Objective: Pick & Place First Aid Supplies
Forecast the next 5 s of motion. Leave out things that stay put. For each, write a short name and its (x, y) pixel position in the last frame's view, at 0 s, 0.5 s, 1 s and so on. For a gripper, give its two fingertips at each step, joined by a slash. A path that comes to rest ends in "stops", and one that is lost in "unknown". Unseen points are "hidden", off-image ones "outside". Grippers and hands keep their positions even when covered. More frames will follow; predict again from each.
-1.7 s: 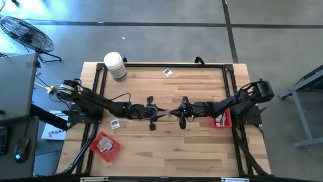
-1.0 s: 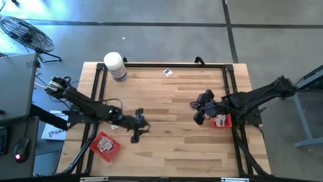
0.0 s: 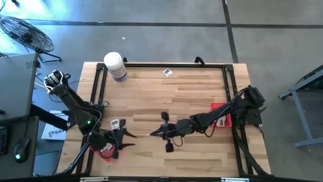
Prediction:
small white sachet: (145, 135) (145, 133) (146, 132) hidden hidden (106, 147) (107, 145) (107, 144) (106, 144) hidden (105, 144)
robot's left gripper: (137, 138)/(135, 145) (147, 128)/(147, 134) (150, 131)/(149, 135) (149, 132)/(149, 132) (130, 133)/(130, 133) (107, 143)/(107, 143) (106, 145)/(106, 145) (106, 141)/(106, 141) (102, 142)/(103, 145) (117, 125)/(118, 129) (116, 115)/(118, 117)
robot's right gripper: (151, 134)/(151, 134) (149, 134)/(149, 134) (149, 132)/(149, 132) (149, 132)/(149, 132) (158, 129)/(158, 125) (162, 126)/(163, 122) stops

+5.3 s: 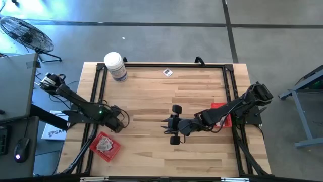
small white sachet: hidden hidden hidden hidden hidden hidden hidden (131, 122) (136, 118) (147, 107) (147, 106)
robot's left gripper: (115, 119)/(118, 121) (126, 120)/(127, 122) (136, 121)/(137, 124) (133, 116)/(135, 118) (130, 118)/(131, 121) (130, 119)/(130, 122) (130, 116)/(131, 119) (130, 116)/(131, 118) (134, 115)/(134, 115) (148, 108)/(148, 108) (148, 108)/(148, 108)
robot's right gripper: (161, 126)/(162, 122) (161, 126)/(162, 122) (161, 127)/(162, 122) (162, 127)/(162, 122) (162, 126)/(162, 122) (162, 127)/(162, 122) (162, 127)/(163, 123) (162, 128)/(162, 124) (161, 128)/(162, 124) (162, 121)/(163, 117) (162, 116)/(163, 109)

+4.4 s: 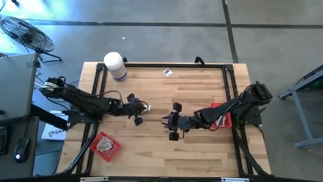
small white sachet: (147, 108) (147, 106) (148, 105) (148, 105) (148, 106) hidden hidden hidden hidden hidden (221, 119)
robot's left gripper: (146, 109)/(146, 109) (148, 109)/(148, 109) (145, 105)/(145, 105) (139, 104)/(139, 104) stops
robot's right gripper: (161, 123)/(162, 119) (163, 117)/(164, 110) (152, 112)/(154, 107) (150, 110)/(152, 105) (152, 108)/(152, 106) (152, 107)/(152, 107) (171, 113)/(171, 113) (214, 114)/(214, 114) (228, 118)/(228, 118) (223, 118)/(224, 117) (222, 111)/(223, 109)

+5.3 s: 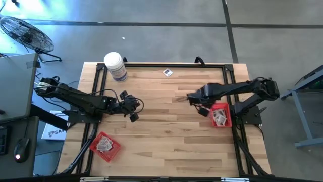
white sachet with dark label: (168, 73) (168, 73) (168, 73) (168, 73) hidden (182, 99) (182, 99) (183, 98) (184, 97) (184, 97) hidden
robot's right gripper: (212, 103)/(213, 101) (170, 83)/(171, 81) (164, 72)/(165, 71) (171, 80)/(172, 78) (180, 93)/(180, 91) (181, 103)/(181, 100) (177, 102)/(178, 100) (178, 101)/(179, 99) (181, 101)/(182, 100) stops

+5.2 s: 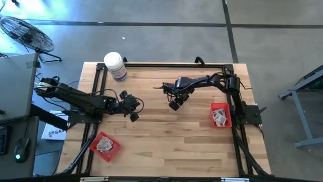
robot's right gripper: (183, 102)/(185, 101) (184, 101)/(184, 101) (189, 97)/(189, 97) (205, 99)/(205, 98) (222, 110)/(222, 110) (198, 115)/(198, 114) (199, 113)/(200, 111) (198, 113)/(199, 111) (200, 113)/(201, 111) stops

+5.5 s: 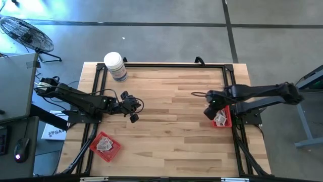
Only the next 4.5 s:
robot's left gripper: (141, 105)/(141, 105) (141, 105)/(141, 105) (141, 105)/(141, 105) (139, 111)/(139, 111) (140, 114)/(140, 114) (135, 105)/(135, 105) (131, 105)/(131, 105) (127, 106)/(127, 106) stops
robot's right gripper: (208, 110)/(208, 110) (220, 109)/(220, 109) (220, 111)/(220, 110) (208, 107)/(209, 105) (195, 85)/(196, 83) (191, 106)/(191, 104) (201, 106)/(202, 103) (207, 107)/(207, 104) (206, 112)/(206, 109) (204, 108)/(204, 105)

